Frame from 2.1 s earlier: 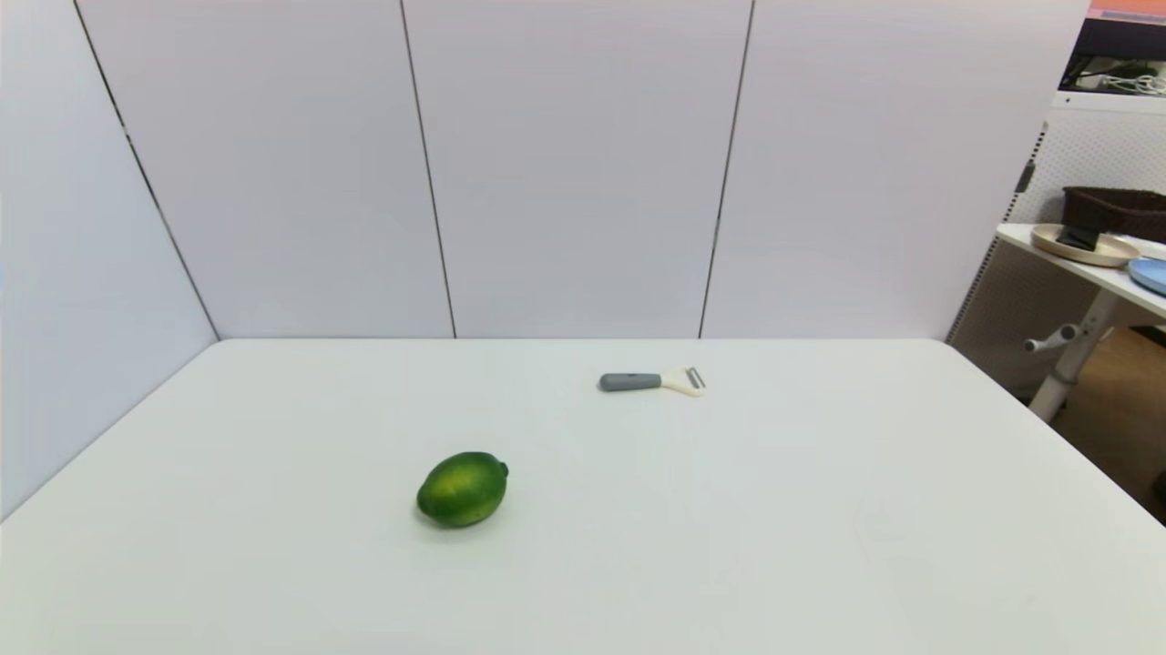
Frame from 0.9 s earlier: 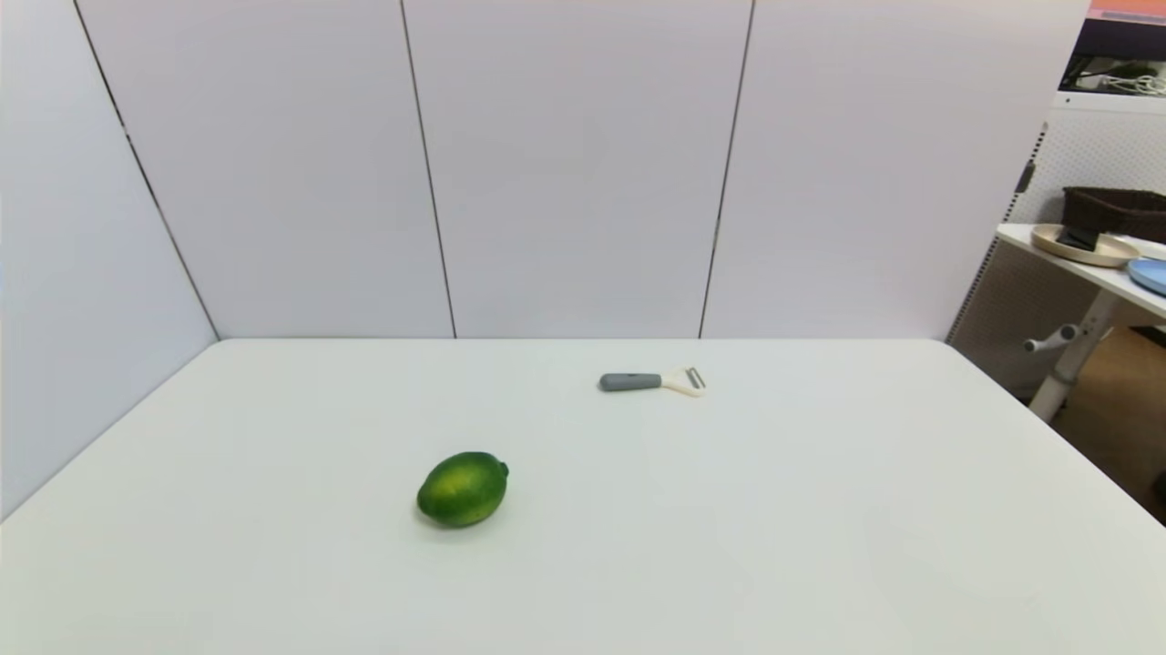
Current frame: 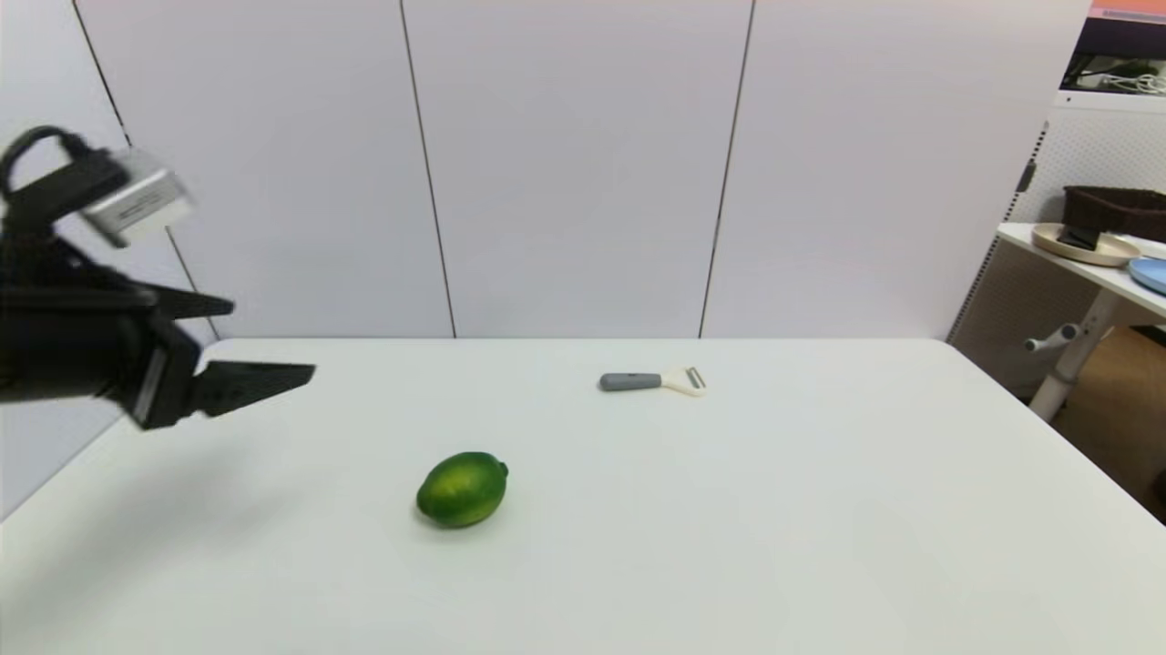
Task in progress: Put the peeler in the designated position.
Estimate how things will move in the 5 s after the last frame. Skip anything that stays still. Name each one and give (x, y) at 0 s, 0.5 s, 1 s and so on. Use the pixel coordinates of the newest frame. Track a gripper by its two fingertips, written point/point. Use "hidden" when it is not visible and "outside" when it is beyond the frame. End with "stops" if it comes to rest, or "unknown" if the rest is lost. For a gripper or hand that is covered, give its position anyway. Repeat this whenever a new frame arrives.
robot's left gripper: (225, 308)/(307, 372) (475, 293)/(519, 344) (585, 329)/(619, 374) (617, 353)/(647, 398) (626, 342)/(658, 384) (625, 345)/(658, 384) (616, 352)/(650, 390) (613, 358)/(647, 395) (613, 358)/(647, 395) (618, 366)/(640, 389) (626, 374)/(632, 380)

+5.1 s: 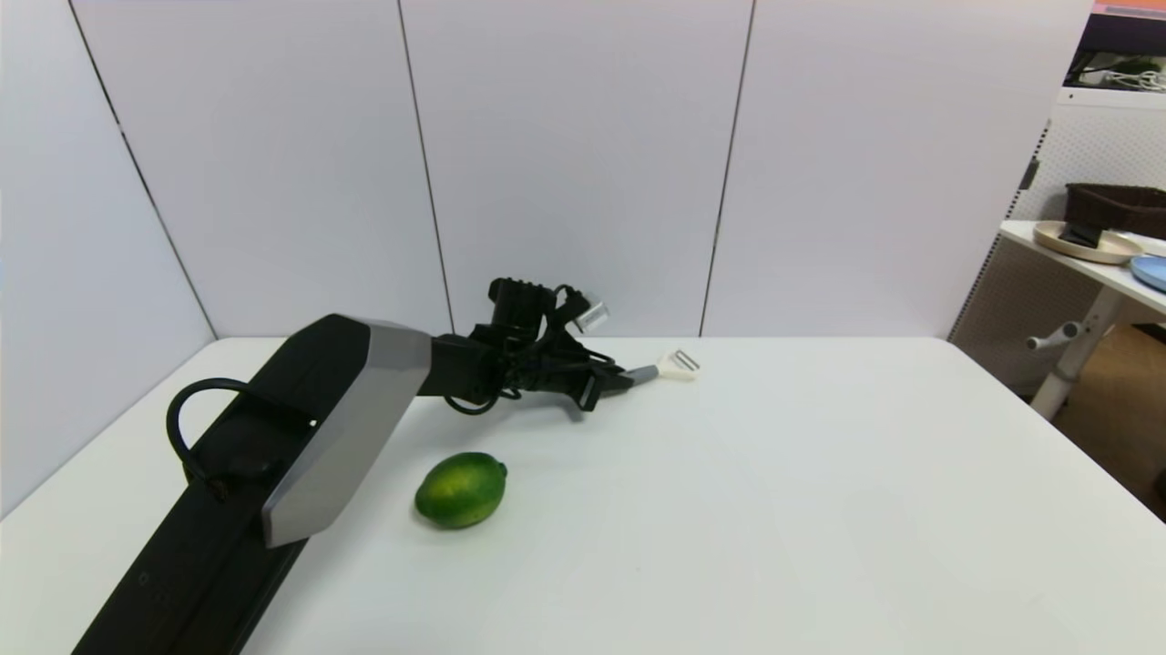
peeler with gray handle and white head: (649, 373) (632, 359) (518, 370) (356, 380) (319, 411) (309, 441) (298, 471) (291, 492) (295, 501) stops
robot's left gripper: (625, 373)/(631, 379) (607, 355)/(612, 362) (481, 367)/(486, 376) (316, 390)/(324, 397) (282, 430)/(295, 431) (267, 462)/(282, 462) (256, 501)/(271, 502) (250, 525)/(265, 525) (249, 519)/(266, 520) (228, 507)/(289, 509) (194, 339)/(279, 348)

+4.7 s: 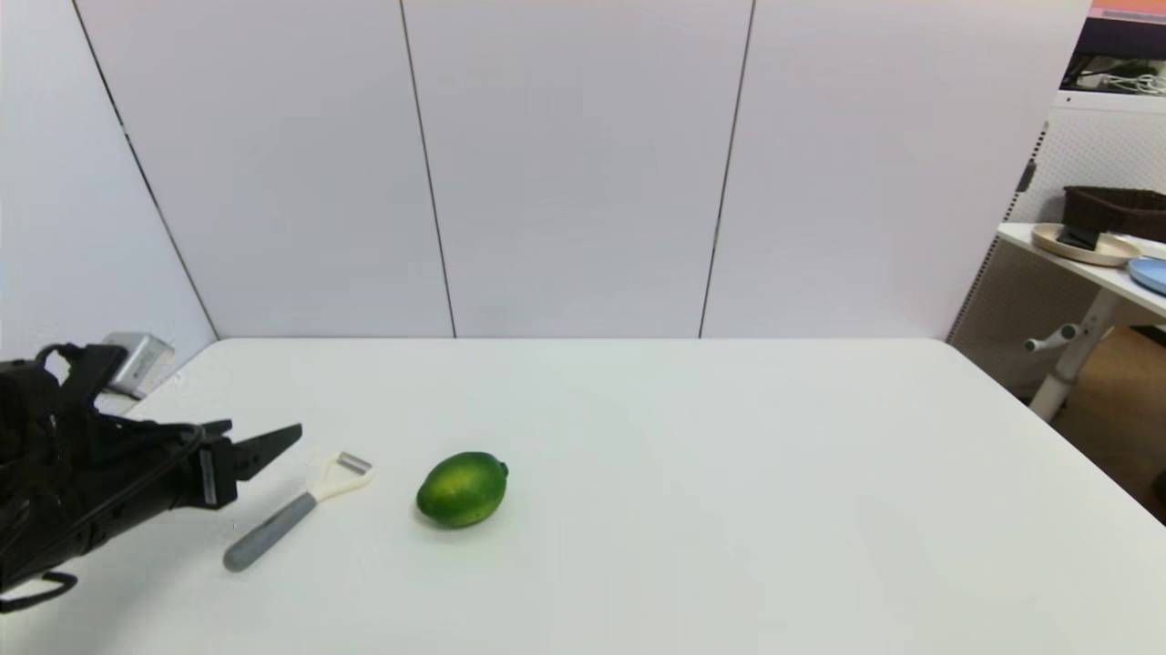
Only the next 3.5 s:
robot's left gripper: (223, 435)/(295, 440) (128, 295)/(231, 307) outside/(33, 324) outside outside outside stops

